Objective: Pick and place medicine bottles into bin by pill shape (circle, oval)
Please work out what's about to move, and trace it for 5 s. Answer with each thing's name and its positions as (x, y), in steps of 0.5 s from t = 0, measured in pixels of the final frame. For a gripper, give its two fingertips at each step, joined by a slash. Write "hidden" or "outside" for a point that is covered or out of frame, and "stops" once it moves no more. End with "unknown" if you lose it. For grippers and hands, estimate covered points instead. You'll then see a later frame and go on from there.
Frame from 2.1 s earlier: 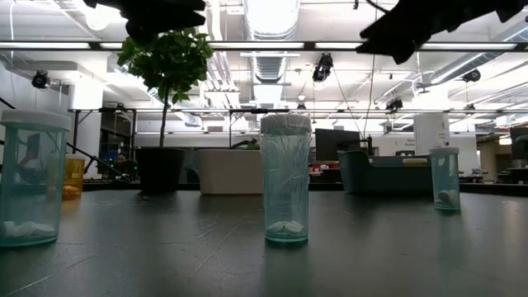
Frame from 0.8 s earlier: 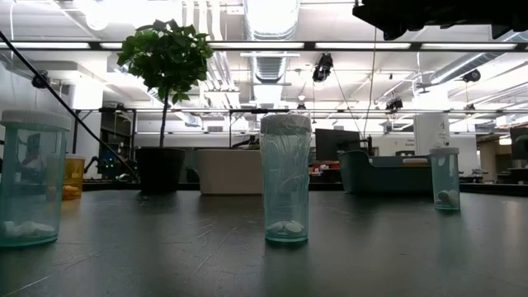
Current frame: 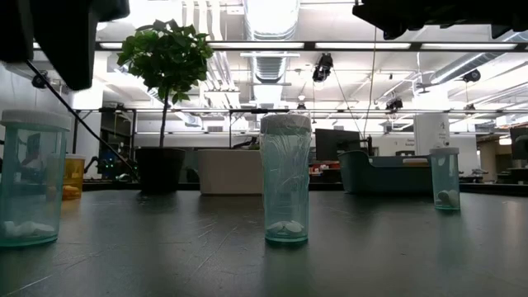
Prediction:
large teal pill bottle: (31, 178) (31, 178) (51, 161) (71, 144) (112, 133) (187, 133) (262, 132) hidden hidden hidden hidden
left gripper: (16, 62)/(81, 90) (12, 144)/(77, 146) (34, 127)/(85, 133) (55, 111)/(94, 119) (99, 104)/(125, 113) (178, 113)/(190, 117) (257, 121)/(255, 120) (246, 147)/(243, 145) (239, 160)/(235, 158) (236, 165)/(232, 162) (234, 166)/(230, 163)

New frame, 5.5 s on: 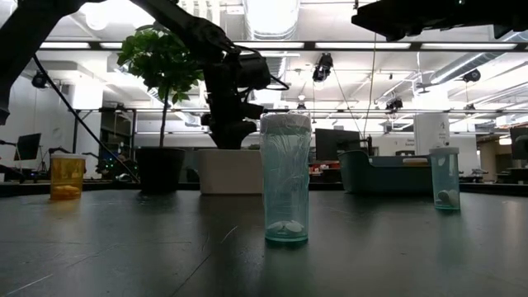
amber pill bottle: (67, 177) (67, 177) (67, 177) (67, 177) (67, 177) (67, 177) (67, 177) (67, 177) (69, 177) (82, 183) (94, 178)
left gripper: (232, 167)/(229, 164) (234, 166)/(230, 163) (246, 128)/(240, 126) (262, 87)/(267, 83) (232, 59)/(234, 56) (152, 81)/(157, 74) (81, 129)/(92, 129) (61, 142)/(80, 146) (58, 155)/(77, 164) (72, 165)/(87, 169) (109, 168)/(113, 166)

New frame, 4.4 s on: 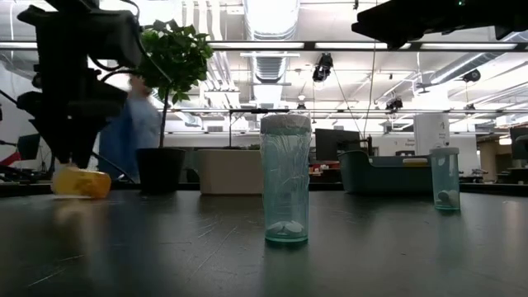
amber pill bottle: (81, 182) (85, 184) (130, 155) (175, 126) (223, 87) (282, 5) (285, 0) (285, 0) (286, 0) (286, 1) (284, 9)
left gripper: (64, 163)/(82, 168) (101, 173)/(106, 171) (144, 148)/(145, 145) (187, 123)/(185, 118) (231, 86)/(227, 82) (283, 0)/(279, 4) (286, 0)/(280, 0) (286, 0)/(280, 0) (286, 0)/(280, 0) (286, 0)/(280, 0) (275, 0)/(272, 1)
right gripper: (351, 26)/(351, 30) (351, 26)/(351, 30) (353, 24)/(351, 32) (354, 22)/(350, 34) (352, 22)/(347, 38) (341, 30)/(332, 51) (303, 7)/(307, 0) (293, 7)/(295, 0) (288, 4)/(290, 0) (287, 5)/(288, 0) (286, 9)/(288, 12)

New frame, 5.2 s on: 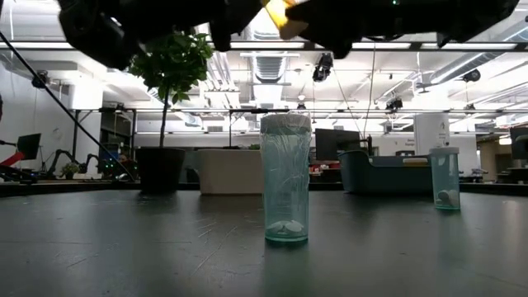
amber pill bottle: (283, 15) (321, 60) (359, 106) (398, 152) (398, 159) (403, 166) hidden hidden hidden hidden hidden
left gripper: (267, 0)/(266, 2) (248, 0)/(254, 5) (229, 0)/(241, 8) (210, 0)/(228, 11) (210, 0)/(228, 12) (210, 0)/(229, 12) (210, 0)/(229, 12) (213, 0)/(229, 15) (219, 0)/(231, 19) (231, 0)/(238, 17) (239, 0)/(247, 5)
right gripper: (285, 12)/(289, 21) (325, 56)/(328, 61) (364, 101)/(367, 101) (403, 146)/(406, 142) (399, 158)/(402, 151) (396, 164)/(402, 155) (395, 159)/(402, 152) (407, 149)/(418, 145) (416, 130)/(419, 127) (414, 107)/(406, 95) (414, 105)/(416, 82)

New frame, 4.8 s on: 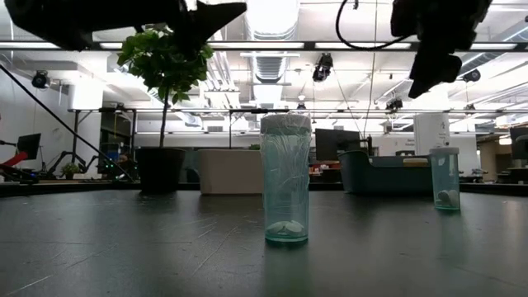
small teal pill bottle: (446, 179) (446, 179) (446, 179) (446, 179) (446, 179) (429, 159) (399, 130) (309, 78) (252, 93) (250, 144) hidden
left gripper: (239, 0)/(247, 7) (239, 0)/(247, 3) (239, 0)/(247, 0) (241, 0)/(248, 0) (241, 0)/(248, 0) (239, 0)/(247, 0) (234, 0)/(242, 0) (211, 0)/(219, 6) (195, 0)/(201, 1) (182, 0)/(189, 2) (172, 0)/(179, 0)
right gripper: (412, 98)/(411, 78) (419, 116)/(423, 88) (426, 134)/(435, 97) (450, 152)/(426, 151) (450, 166)/(422, 162) (426, 145)/(411, 143) (389, 117)/(387, 116) (303, 66)/(302, 64) (243, 86)/(247, 83) (242, 133)/(247, 130) (248, 155)/(252, 152)

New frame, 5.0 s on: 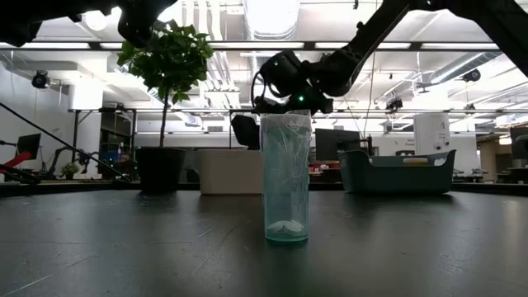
right gripper: (248, 155)/(252, 152) (243, 154)/(248, 151) (243, 156)/(248, 153) (238, 158)/(245, 154) (240, 160)/(249, 154) (245, 151)/(256, 147) (258, 129)/(269, 128) (271, 107)/(282, 109) (274, 87)/(285, 91) (263, 69)/(272, 72) (252, 52)/(260, 54)

